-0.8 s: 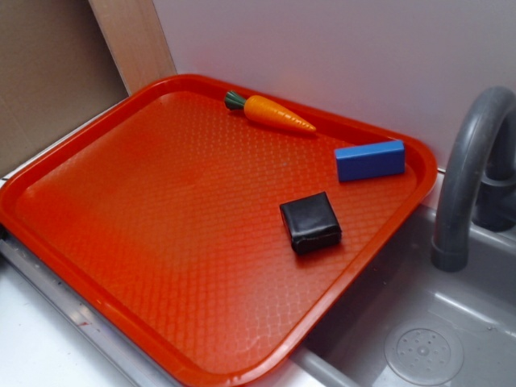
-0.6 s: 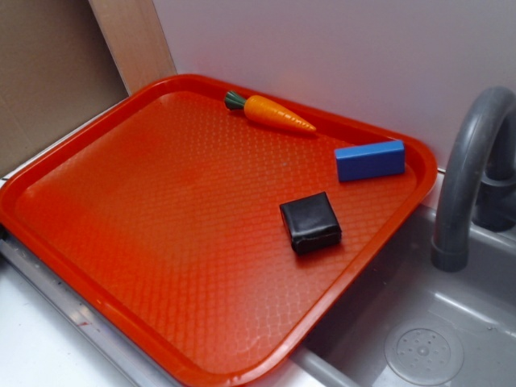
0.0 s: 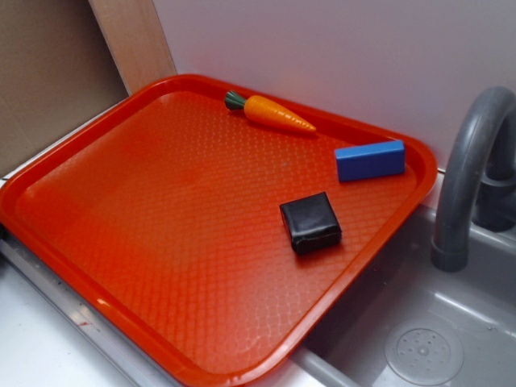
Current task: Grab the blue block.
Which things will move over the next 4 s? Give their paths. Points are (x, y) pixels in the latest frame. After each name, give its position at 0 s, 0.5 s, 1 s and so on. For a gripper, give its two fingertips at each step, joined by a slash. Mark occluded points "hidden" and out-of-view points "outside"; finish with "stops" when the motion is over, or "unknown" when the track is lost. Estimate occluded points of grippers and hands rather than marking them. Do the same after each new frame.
blue block: (370, 160) (370, 160) (370, 160) (370, 160) (370, 160) (371, 162) (334, 167) (249, 120) (98, 50)
robot's right gripper: outside (95, 7)/(119, 29) (226, 38)/(256, 66) (310, 95)/(341, 127) (334, 133)/(365, 167) (361, 139)/(384, 165) (354, 149)/(368, 167) (259, 104)/(275, 117) (117, 49)/(134, 54)

